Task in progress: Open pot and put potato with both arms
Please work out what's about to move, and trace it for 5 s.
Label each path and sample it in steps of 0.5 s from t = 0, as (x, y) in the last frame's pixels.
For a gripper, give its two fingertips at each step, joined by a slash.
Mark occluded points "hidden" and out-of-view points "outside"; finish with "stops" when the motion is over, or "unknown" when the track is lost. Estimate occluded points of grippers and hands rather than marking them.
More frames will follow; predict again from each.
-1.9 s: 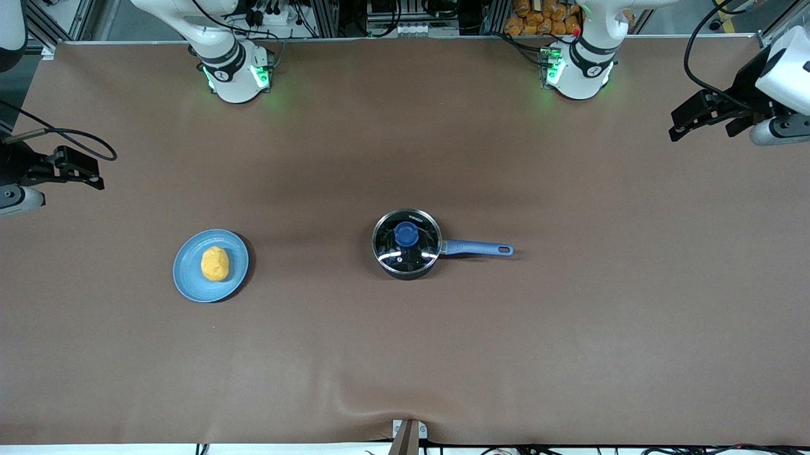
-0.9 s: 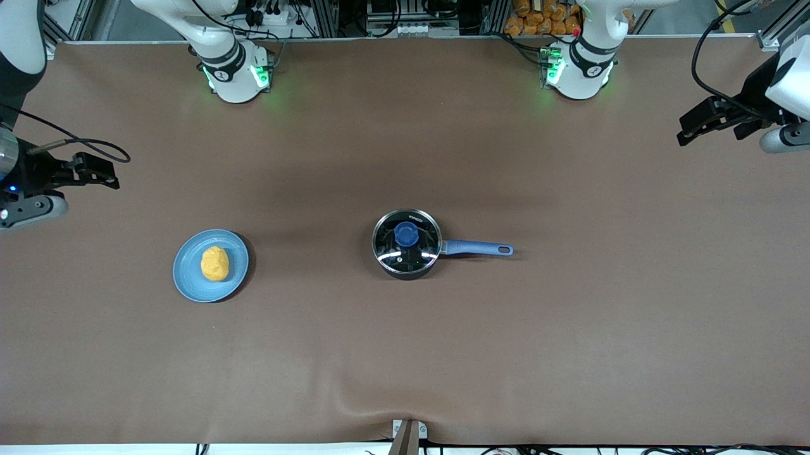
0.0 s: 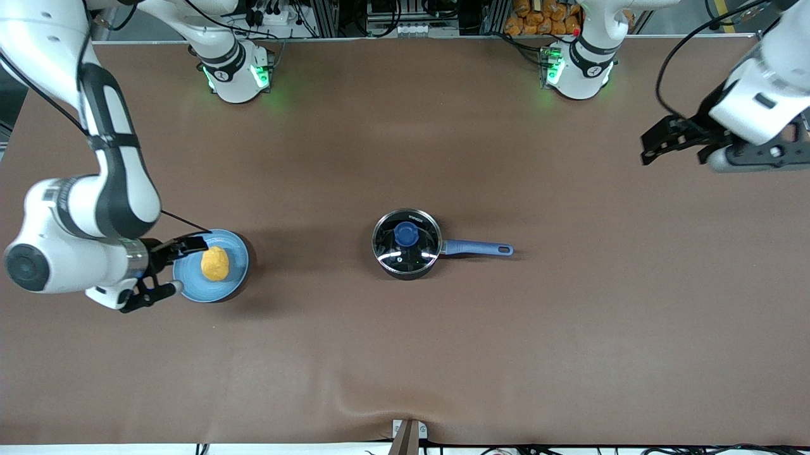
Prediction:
yellow potato: (215, 264) (215, 264) (215, 264) (215, 264) (215, 264) (216, 265) (225, 269) (251, 262) (279, 254) (307, 247) (356, 240)
glass lid with blue knob: (406, 243) (406, 243) (406, 243) (406, 243) (406, 243) (406, 243) (406, 243) (411, 246) (415, 249) (420, 253) (545, 262)
robot's left gripper: (647, 160)/(699, 158) (570, 194)/(617, 196) (486, 200)/(532, 205) (414, 206)/(456, 209) (388, 220)/(425, 222) (390, 236)/(426, 230) (390, 237)/(424, 229) (391, 238)/(424, 230) (395, 238)/(417, 233) (405, 247)/(429, 241) (542, 264)/(570, 262)
robot's right gripper: (171, 259)/(204, 245) (190, 264)/(220, 251) (196, 267)/(226, 255) (197, 268)/(226, 257) (204, 265)/(223, 258) (206, 265)/(224, 258) (214, 271)/(233, 262) (236, 267)/(256, 259) (265, 254)/(288, 248) (295, 242)/(319, 238) (343, 231)/(366, 229)

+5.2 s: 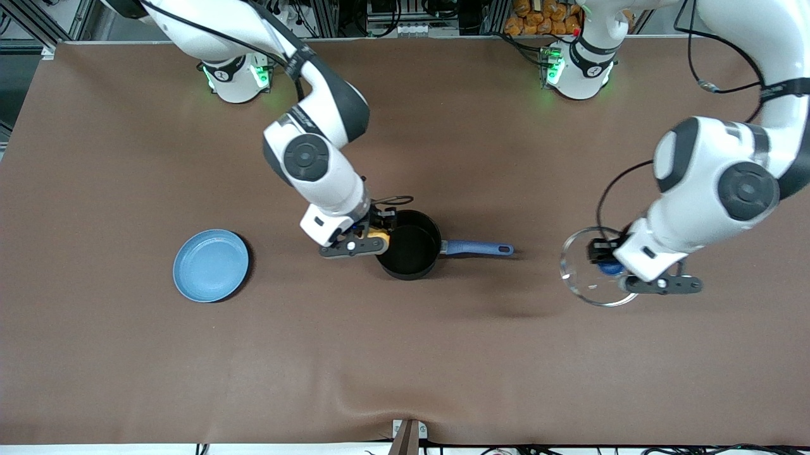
yellow potato: (377, 238) (393, 241) (408, 244) stops
robot's left gripper: (593, 260)/(620, 261) (606, 261)/(628, 264) (585, 258)/(605, 261) (592, 263)/(624, 267) (646, 233)/(692, 233) (687, 181)/(742, 178) (684, 163)/(739, 161) (697, 156)/(751, 152) (696, 157)/(750, 153) (702, 153)/(756, 149) (692, 142)/(748, 139)
robot's right gripper: (364, 234)/(387, 231) (388, 239)/(409, 234) (395, 239)/(416, 234) (398, 242)/(418, 237) (402, 241)/(422, 236) (396, 245)/(426, 239) (389, 248)/(423, 241) (304, 244)/(346, 242) (212, 229)/(259, 225) (107, 207)/(157, 202) (38, 179)/(90, 177)

